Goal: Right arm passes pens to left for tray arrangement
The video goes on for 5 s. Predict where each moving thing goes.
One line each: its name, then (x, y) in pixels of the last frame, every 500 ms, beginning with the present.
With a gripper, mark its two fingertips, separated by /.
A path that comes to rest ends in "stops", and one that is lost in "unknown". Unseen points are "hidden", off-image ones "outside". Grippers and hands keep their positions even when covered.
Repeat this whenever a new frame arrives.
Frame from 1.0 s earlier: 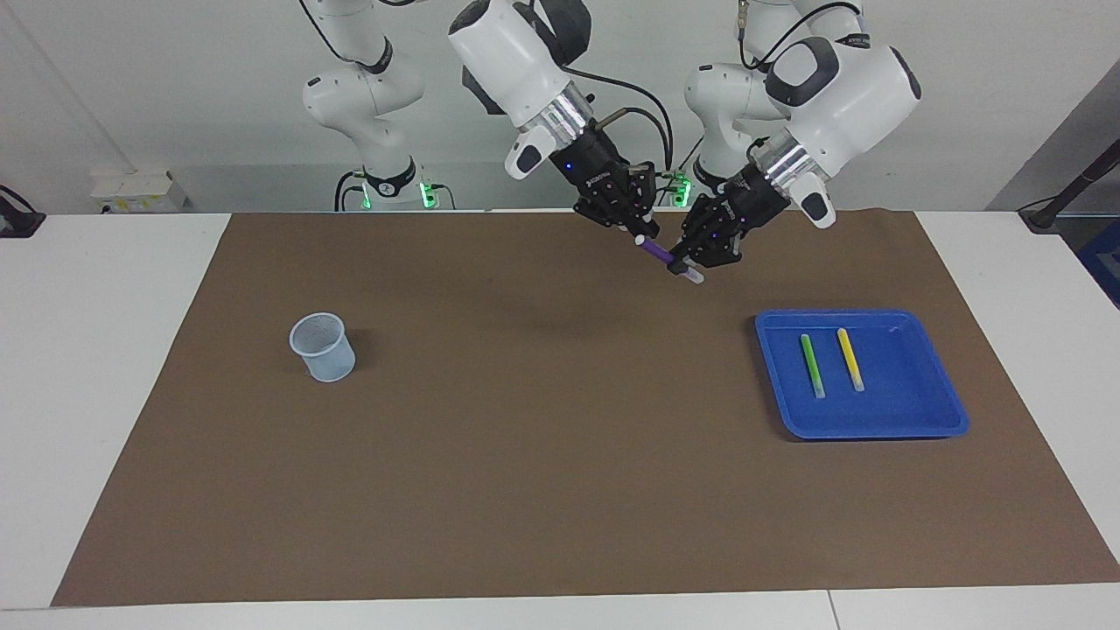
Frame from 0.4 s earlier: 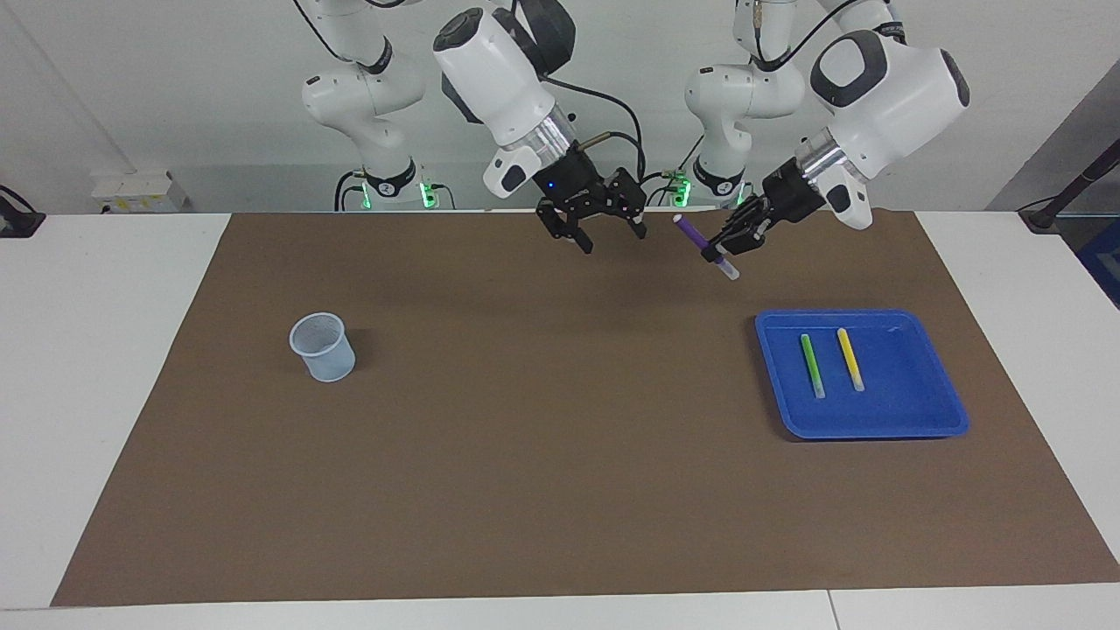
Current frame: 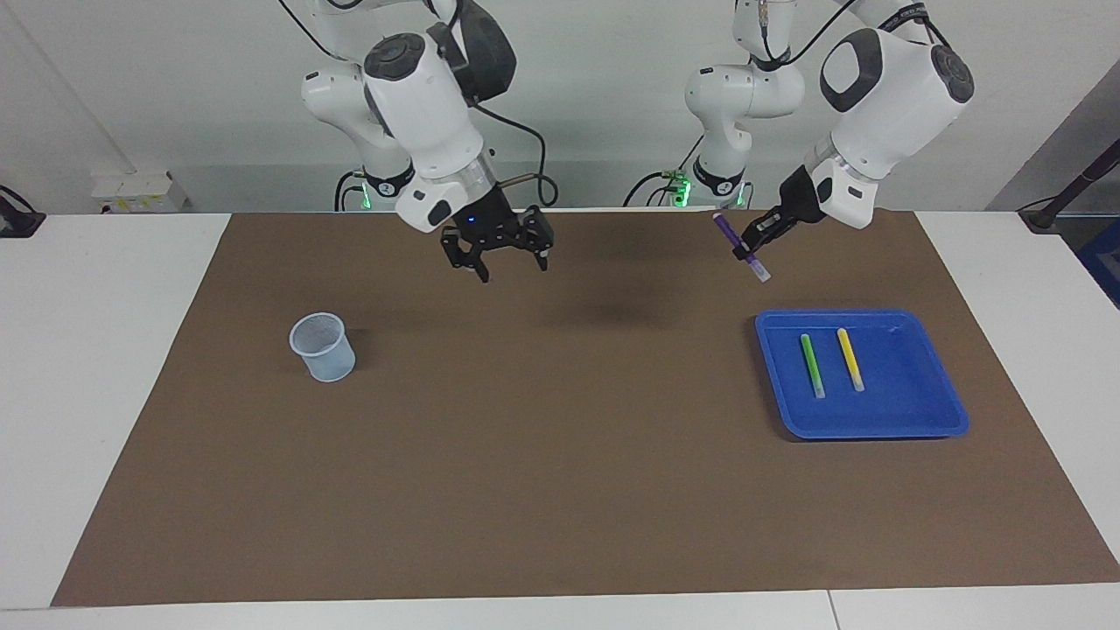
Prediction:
purple pen: (742, 247) (819, 260) (851, 302) (865, 324) (878, 347) (891, 364) (898, 366) (914, 366) stops
robot's left gripper: (740, 256)/(746, 253) (816, 264)/(824, 263) (848, 304)/(857, 304) (876, 335)/(885, 335) (885, 363)/(894, 363) (886, 372)/(894, 372) (881, 373)/(907, 371) (880, 369)/(926, 364) (888, 361)/(933, 356) (901, 347)/(944, 338) (886, 326)/(931, 314)
robot's right gripper: (488, 279)/(542, 268) (396, 296)/(452, 286) (363, 295)/(420, 287) (334, 283)/(395, 275) (336, 281)/(397, 274) (319, 281)/(383, 275) (325, 271)/(388, 265) (327, 263)/(389, 256) (317, 265)/(380, 259) (316, 266)/(379, 260) (291, 258)/(356, 255)

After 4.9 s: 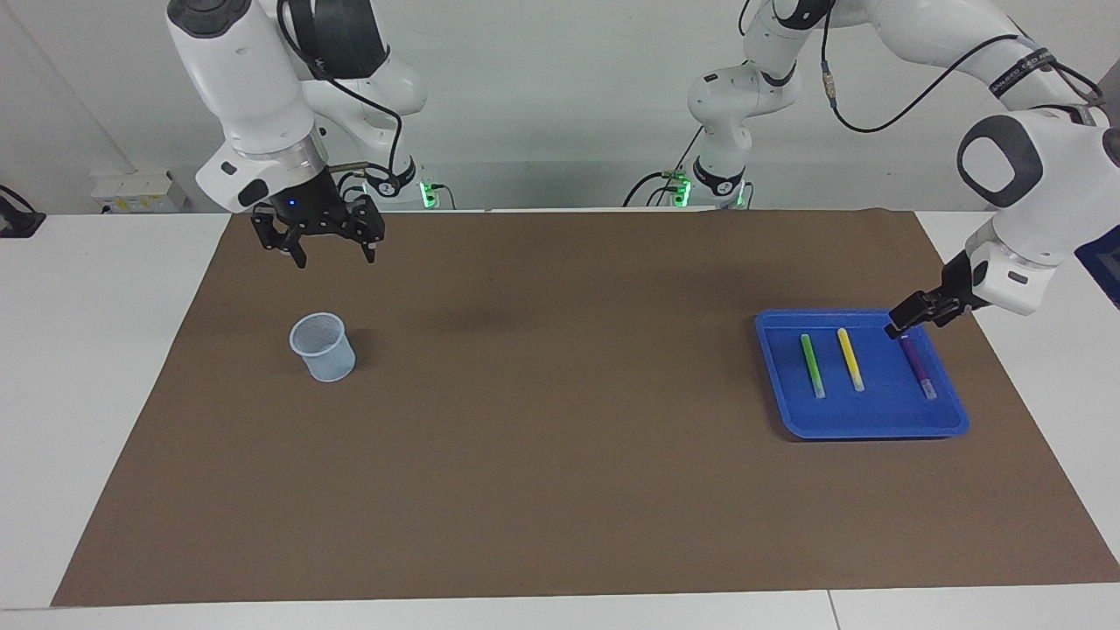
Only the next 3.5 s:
robot's left gripper: (893, 334)/(937, 322) (883, 311)/(931, 301) (865, 268)/(919, 261) (847, 260)/(902, 255) (833, 231)/(889, 227) (844, 219)/(903, 213) stops
robot's right gripper: (306, 263)/(370, 258) (257, 252)/(322, 252) (267, 252)/(331, 250) stops

